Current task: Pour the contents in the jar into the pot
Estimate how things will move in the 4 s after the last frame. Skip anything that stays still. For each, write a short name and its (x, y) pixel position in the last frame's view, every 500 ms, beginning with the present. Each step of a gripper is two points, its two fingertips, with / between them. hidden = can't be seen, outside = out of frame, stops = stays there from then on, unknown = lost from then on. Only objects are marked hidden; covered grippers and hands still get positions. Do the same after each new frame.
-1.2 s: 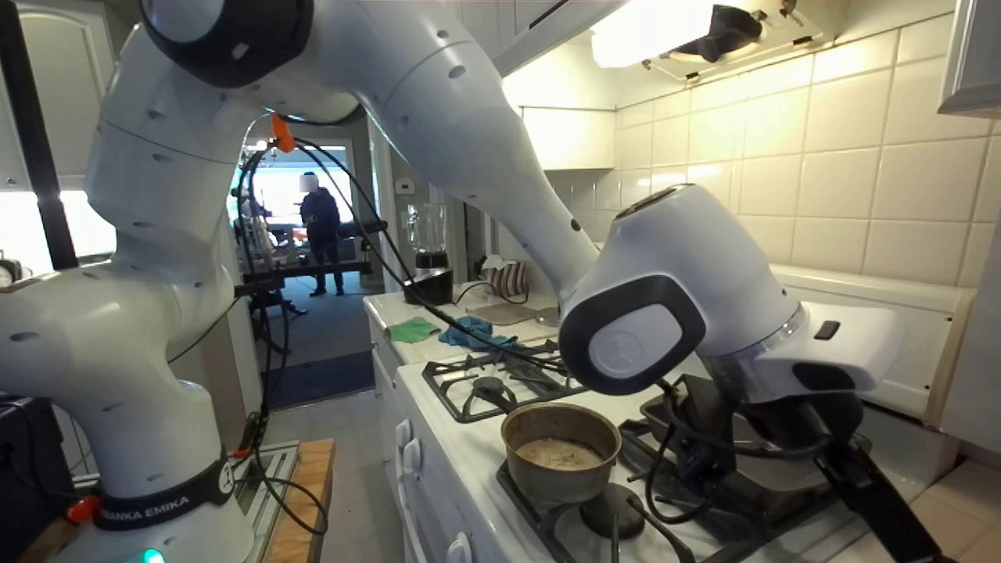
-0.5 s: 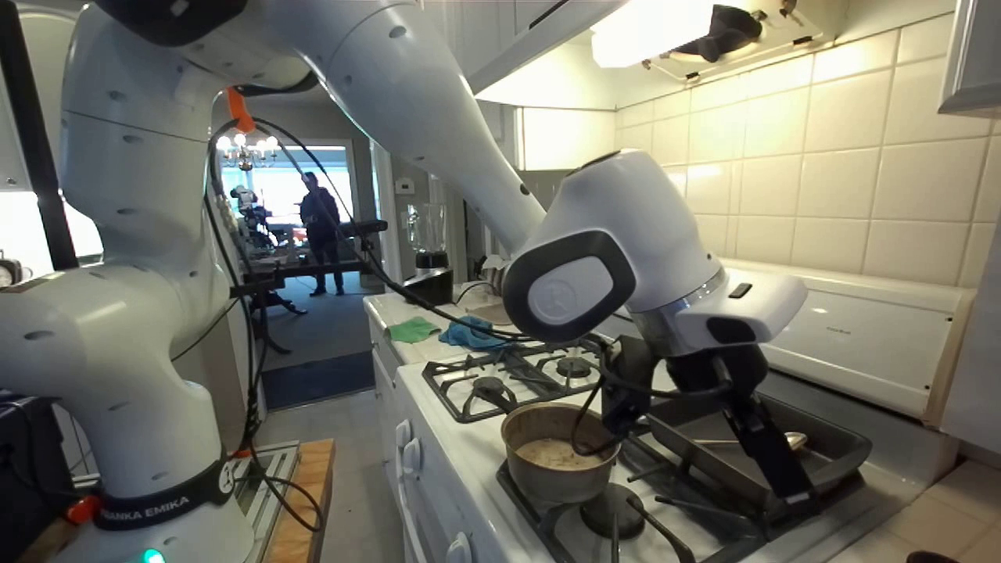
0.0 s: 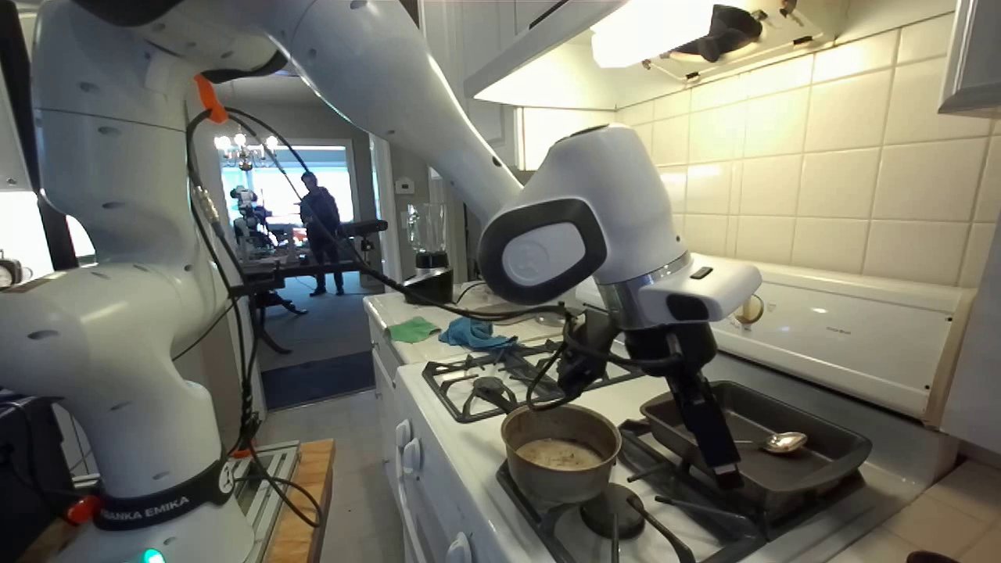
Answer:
gripper: (731, 486)/(705, 432) (683, 466)/(663, 418) (652, 457)/(633, 415) (652, 459)/(633, 417) (652, 459)/(633, 417) (625, 465)/(614, 421) (625, 436)/(623, 396) (604, 417)/(617, 379) (597, 414)/(614, 377)

